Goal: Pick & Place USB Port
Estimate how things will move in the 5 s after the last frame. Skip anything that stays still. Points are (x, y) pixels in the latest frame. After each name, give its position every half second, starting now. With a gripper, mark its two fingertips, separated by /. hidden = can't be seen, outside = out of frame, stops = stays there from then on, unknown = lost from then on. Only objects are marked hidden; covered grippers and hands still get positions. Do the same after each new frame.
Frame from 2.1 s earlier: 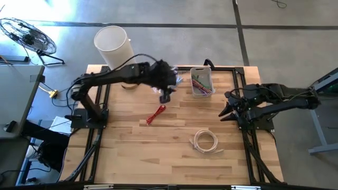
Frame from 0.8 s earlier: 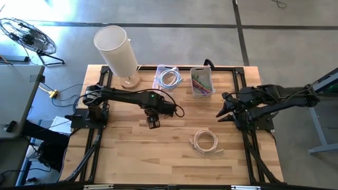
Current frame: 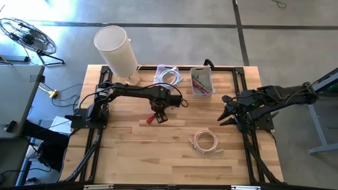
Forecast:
red bundled cable: (156, 115) (156, 115) (155, 115) (155, 115) (155, 115) (162, 118) (178, 102) (180, 96) (194, 100) (194, 101) (200, 100)
robot's left gripper: (155, 108)/(157, 114) (157, 110)/(159, 116) (156, 112)/(157, 118) (155, 113)/(156, 118) (155, 115)/(155, 115) (164, 119)/(164, 119) (173, 103)/(173, 103) (178, 95)/(178, 95) (192, 101)/(192, 101) (194, 103)/(194, 103) (199, 101)/(199, 101)
robot's right gripper: (220, 125)/(218, 122) (220, 125)/(218, 121) (219, 125)/(218, 121) (219, 125)/(217, 121) (219, 125)/(217, 121) (218, 124)/(216, 120) (216, 123)/(213, 118) (215, 114)/(213, 109) (208, 117)/(205, 111) (201, 106)/(201, 94) (196, 111)/(195, 99)

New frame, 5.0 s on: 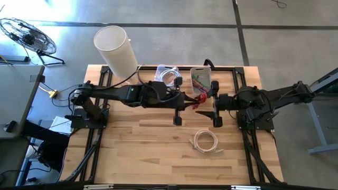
red bundled cable: (200, 100) (203, 102) (206, 100) (214, 92) (212, 83) (205, 77) (203, 77) (203, 81) stops
robot's left gripper: (199, 101)/(199, 101) (200, 103)/(200, 103) (200, 103)/(199, 106) (178, 102)/(178, 106) (158, 97)/(158, 101) (149, 96)/(149, 100) (146, 99)/(146, 102) (145, 102)/(145, 105) (145, 103)/(145, 107) (146, 105)/(146, 109) (148, 104)/(149, 107)
robot's right gripper: (196, 111)/(195, 99) (196, 107)/(196, 103) (197, 106)/(197, 105) (209, 93)/(210, 92) (210, 89)/(210, 88) (202, 82)/(203, 82) (204, 81)/(206, 80) (203, 79)/(206, 77) (191, 88)/(189, 84) (202, 101)/(198, 96) (225, 126)/(219, 123)

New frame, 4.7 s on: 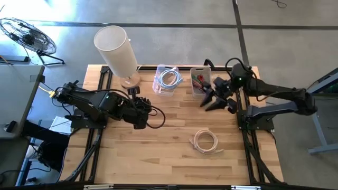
white coiled cable: (205, 142) (205, 142) (205, 142) (205, 142) (205, 142) (205, 142) (204, 141) (203, 135) (201, 117) (195, 94) (174, 81)
robot's left gripper: (147, 103)/(148, 107) (149, 105)/(149, 109) (149, 118)/(149, 122) (144, 121)/(144, 125) (145, 121)/(144, 124) (145, 123)/(145, 126) (145, 123)/(145, 126) (145, 124)/(145, 127) (144, 122)/(145, 126) (147, 117)/(149, 120) (144, 112)/(146, 115)
robot's right gripper: (205, 110)/(201, 106) (230, 131)/(224, 128) (232, 145)/(228, 142) (212, 144)/(210, 139) (211, 149)/(208, 141) (211, 152)/(208, 143) (208, 151)/(207, 145) (205, 144)/(205, 144) (200, 127)/(200, 126) (192, 107)/(192, 106) (176, 94)/(176, 94)

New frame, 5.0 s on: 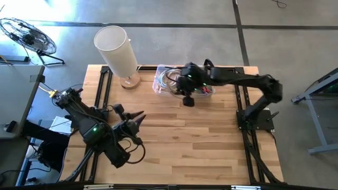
white coiled cable: (174, 81) (170, 79) (167, 77) stops
robot's left gripper: (144, 112)/(146, 115) (143, 102)/(144, 105) (136, 93)/(137, 97) (135, 93)/(137, 96) (135, 92)/(136, 96) (128, 86)/(130, 90) (122, 86)/(122, 87) (105, 72)/(105, 72) (116, 97)/(116, 97) (121, 115)/(121, 115) (126, 124)/(126, 124)
robot's right gripper: (176, 94)/(176, 94) (172, 82)/(172, 81) (173, 83)/(173, 83) (171, 84)/(171, 83) (171, 81)/(171, 76) (180, 65)/(181, 58) (210, 67)/(210, 67) (242, 73)/(242, 73) (258, 84)/(258, 84) (234, 105)/(234, 105) (221, 111)/(221, 111)

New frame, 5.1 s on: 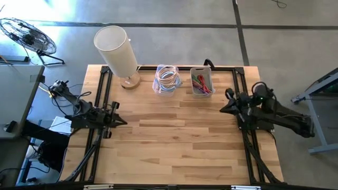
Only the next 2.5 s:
robot's left gripper: (127, 125)/(127, 125) (129, 124)/(129, 124) (130, 120)/(130, 120) (131, 119)/(131, 119) (134, 112)/(134, 112) (135, 102)/(135, 102)
robot's right gripper: (220, 111)/(220, 111) (214, 113)/(214, 113) (209, 110)/(209, 110) (209, 105)/(209, 105) (209, 105)/(209, 105) (208, 96)/(208, 96)

